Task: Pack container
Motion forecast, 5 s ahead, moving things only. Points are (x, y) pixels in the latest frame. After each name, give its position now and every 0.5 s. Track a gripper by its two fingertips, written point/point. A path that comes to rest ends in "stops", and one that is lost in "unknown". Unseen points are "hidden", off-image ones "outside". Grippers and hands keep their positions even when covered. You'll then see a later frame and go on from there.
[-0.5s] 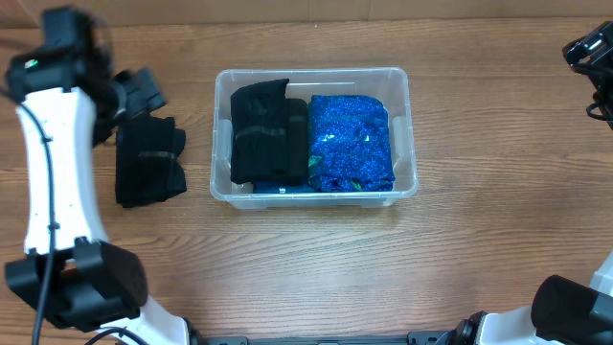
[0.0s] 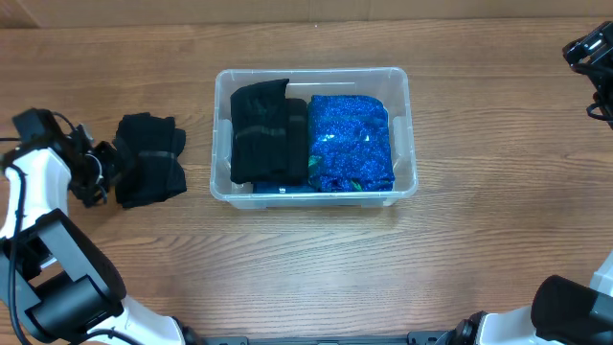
folded black cloth bundle: (150, 160) (151, 160) (152, 160) (152, 160) (144, 156) (182, 100) (311, 76) (358, 116) (352, 131) stops
left gripper: (125, 165)/(119, 144) (125, 167)/(116, 146) (125, 169)/(113, 148) (130, 169)/(124, 154) (128, 152)/(124, 139) (186, 117)/(182, 102) (324, 102)/(319, 87) (370, 129)/(364, 111) (318, 144)/(315, 115) (268, 150)/(269, 113) (244, 164)/(211, 133)

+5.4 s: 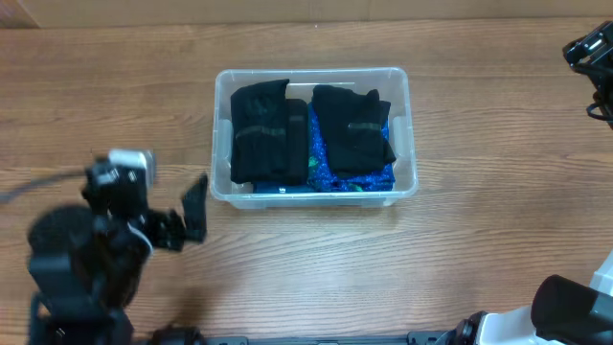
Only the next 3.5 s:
left gripper: (204, 175)/(100, 157) (238, 225)/(185, 213) stops
right gripper: (567, 52)/(607, 24) (567, 52)/(607, 24) (567, 52)/(607, 24) (567, 52)/(607, 24) (536, 11)/(607, 27) (536, 83)/(609, 100) (501, 161)/(564, 177) (459, 195)/(510, 203)

